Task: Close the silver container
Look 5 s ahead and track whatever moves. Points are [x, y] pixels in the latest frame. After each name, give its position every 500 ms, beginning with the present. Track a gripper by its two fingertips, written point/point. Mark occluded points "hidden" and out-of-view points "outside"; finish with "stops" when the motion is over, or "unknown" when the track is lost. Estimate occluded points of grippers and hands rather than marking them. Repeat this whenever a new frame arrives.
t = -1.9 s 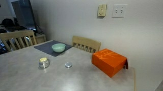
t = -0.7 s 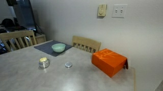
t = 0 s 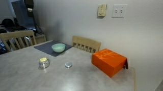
gripper: [32, 17]/[31, 16] [32, 16]/[32, 16] [46, 17]/[43, 15] [58, 27]/[55, 24] [62, 37]/[59, 33] [60, 38]/[58, 34] [46, 45]/[42, 40] [35, 51]/[30, 47] [37, 56]/[32, 52] [36, 59]/[32, 55] [37, 65]/[32, 60]

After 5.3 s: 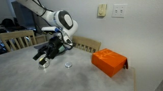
gripper: [41, 65]/[34, 60] [49, 65]/[40, 62] [63, 65]/[53, 62] [68, 68]/[58, 65] [68, 68]/[59, 66] [71, 65]/[61, 63] [70, 67]/[61, 64] [71, 67]/[62, 65] [73, 65]/[64, 63] [72, 68]/[64, 65] [72, 68]/[63, 66]

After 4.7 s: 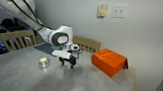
round silver lid: [68, 65] [68, 65] [68, 65] [69, 65] [68, 65] [63, 59] [50, 55] [44, 56] [43, 56] [48, 57] [51, 53]
gripper: [72, 68]/[63, 66] [72, 68]/[64, 66] [71, 67]/[65, 66] [72, 67]/[66, 66] [71, 67]/[65, 67] [67, 60]/[60, 61] [55, 57]/[47, 56] [48, 57]/[40, 56] [47, 58]/[39, 57] [51, 58]/[44, 58] [56, 57]/[50, 58]

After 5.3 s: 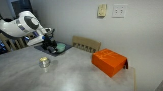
round silver lid: [53, 51] [46, 50] [43, 49] [43, 52] [43, 56] [43, 58] [44, 59] [44, 59] [44, 59] stops
gripper: [57, 51]/[51, 53] [48, 50]/[44, 50] [44, 51]/[40, 50] [46, 53]/[41, 52] [45, 58]/[41, 56] [45, 60]/[41, 58] [45, 61]/[41, 59] [45, 61]/[41, 59] [45, 60]/[41, 58] stops

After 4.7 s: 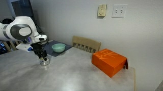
gripper: [46, 60]/[41, 58] [46, 60]/[41, 58] [46, 60]/[41, 58] [46, 59]/[40, 57] [48, 56]/[41, 55] [50, 54]/[44, 52] [47, 53]/[42, 49] [49, 54]/[45, 50] [49, 58]/[45, 54] [48, 60]/[44, 56] [48, 59]/[44, 56]

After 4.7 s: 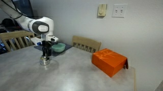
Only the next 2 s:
round silver lid: [46, 58] [45, 57] [44, 58] [42, 58] [42, 58]

